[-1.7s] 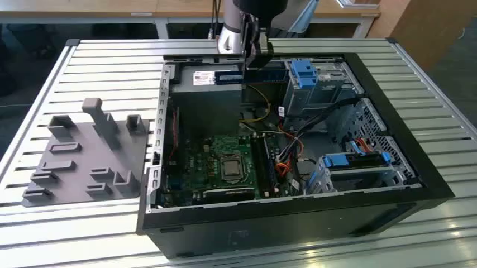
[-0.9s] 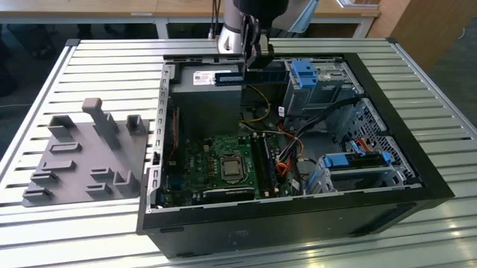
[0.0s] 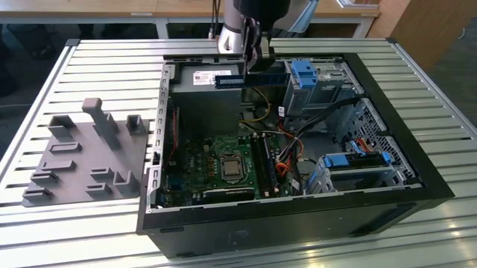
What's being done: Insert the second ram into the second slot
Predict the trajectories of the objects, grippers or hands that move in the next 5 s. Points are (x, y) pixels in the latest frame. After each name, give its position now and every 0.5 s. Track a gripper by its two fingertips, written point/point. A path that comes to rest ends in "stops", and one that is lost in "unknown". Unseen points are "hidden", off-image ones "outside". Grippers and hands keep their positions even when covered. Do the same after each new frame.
blue RAM stick: (252, 80) (252, 82) (252, 83) (253, 85) (253, 87) (253, 88) (253, 90) stops
gripper: (249, 81)/(249, 83) (249, 83)/(250, 84) (249, 84)/(250, 85) (250, 85)/(250, 87) (250, 87)/(251, 88) (251, 89)/(251, 91) (251, 91)/(251, 93) stops

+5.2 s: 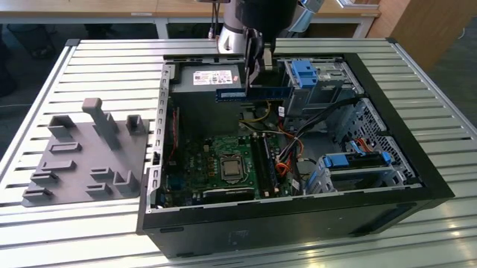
blue RAM stick: (253, 94) (254, 95) (254, 97) (254, 98) (253, 100) (253, 101) stops
gripper: (251, 95)/(252, 96) (252, 96)/(252, 98) (252, 98)/(252, 100) (251, 99)/(251, 101) (250, 100)/(250, 102) (250, 101)/(249, 103) stops

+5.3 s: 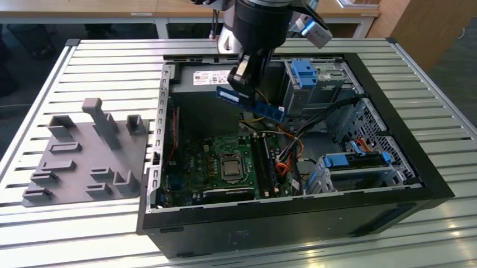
blue RAM stick: (251, 104) (251, 105) (251, 106) (250, 106) (250, 108) (249, 110) (249, 112) (249, 114) (250, 117) (250, 119) (251, 123)
gripper: (247, 104)/(246, 105) (247, 104)/(246, 105) (247, 105)/(246, 106) (246, 106)/(245, 107) (246, 107)/(245, 108) (246, 109)/(245, 110) (246, 110)/(245, 111) (246, 111)/(244, 112) (246, 112)/(244, 113) (248, 117)/(246, 118) (248, 121)/(247, 122)

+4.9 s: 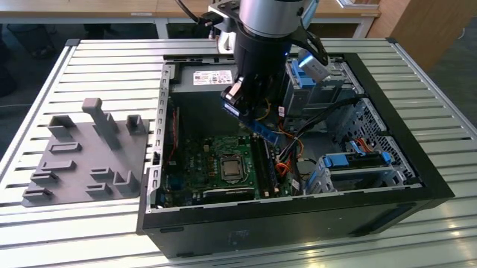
blue RAM stick: (251, 122) (250, 126) (250, 130) (250, 133) (250, 135) (249, 138) (249, 140) (249, 141) (248, 142) stops
gripper: (248, 121)/(247, 122) (248, 123)/(246, 124) (248, 126)/(246, 127) (248, 130)/(246, 131) (248, 131)/(246, 132) (247, 133)/(246, 133) (247, 134)/(246, 135) (248, 136)/(246, 136) (248, 137)/(246, 137) stops

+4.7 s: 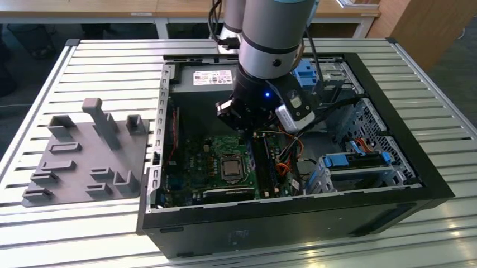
blue RAM stick: (248, 144) (249, 146) (249, 147) (250, 147) (251, 149) (253, 150) (255, 152) (256, 153) (257, 154) stops
gripper: (249, 139)/(247, 139) (249, 140)/(247, 140) (250, 141)/(248, 141) (250, 141)/(248, 141) (253, 142)/(251, 142) (254, 144)/(252, 144) (255, 146)/(253, 146) (256, 148)/(254, 148) (257, 148)/(256, 148) stops

